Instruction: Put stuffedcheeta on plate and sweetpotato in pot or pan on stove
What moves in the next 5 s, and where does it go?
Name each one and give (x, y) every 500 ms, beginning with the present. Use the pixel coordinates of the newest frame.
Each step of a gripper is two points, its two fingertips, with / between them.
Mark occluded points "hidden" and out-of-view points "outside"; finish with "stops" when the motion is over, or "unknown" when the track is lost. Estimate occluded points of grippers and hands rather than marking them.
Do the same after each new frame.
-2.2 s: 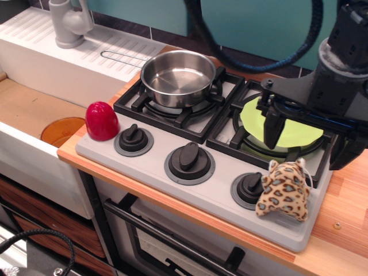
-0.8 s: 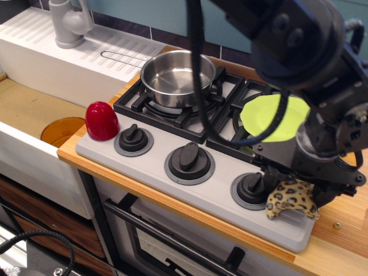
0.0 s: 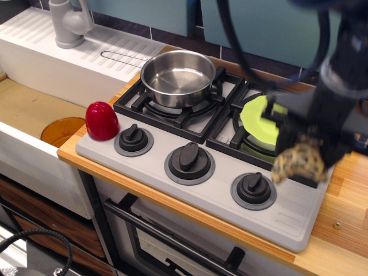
stuffed cheetah: (299, 158) (291, 91) (284, 90) (287, 100) (291, 105) stops
green plate: (282, 121) (282, 121) (283, 121) (286, 124) (292, 129) stops
black robot gripper: (280, 155)/(324, 167) (271, 90)/(312, 101) (265, 89)/(309, 101) (267, 99)/(315, 114) (252, 85)/(305, 104) (243, 74)/(296, 95) (241, 73)/(294, 94) (161, 51)/(208, 72) (108, 48)/(150, 68) (84, 48)/(124, 70) (77, 58)/(118, 80)

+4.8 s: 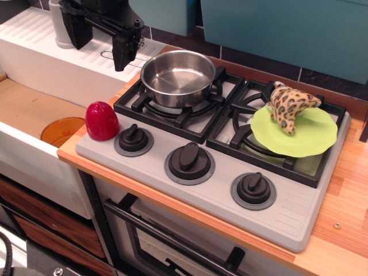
red toy sweet potato: (102, 121) (102, 121) (102, 121) (102, 121) (100, 121) (98, 119) (101, 113) (95, 88) (89, 62) (120, 67) (152, 73)
black robot gripper: (79, 48)/(119, 71) (75, 71)/(117, 93) (72, 92)/(113, 114) (72, 106)/(113, 128) (75, 113)/(114, 134) (78, 115)/(113, 134) (86, 113)/(115, 128) (78, 86)/(110, 103) (70, 59)/(105, 79) (105, 51)/(142, 73) (141, 43)/(178, 67)

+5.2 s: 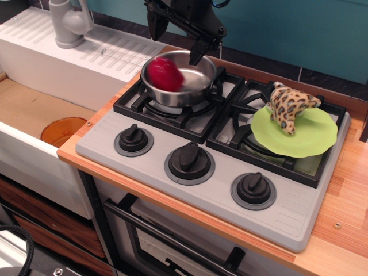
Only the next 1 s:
red toy sweet potato: (165, 75) (179, 77) (181, 78)
black robot gripper: (155, 40)/(193, 64) (151, 46)/(191, 71) (183, 67)/(235, 95)

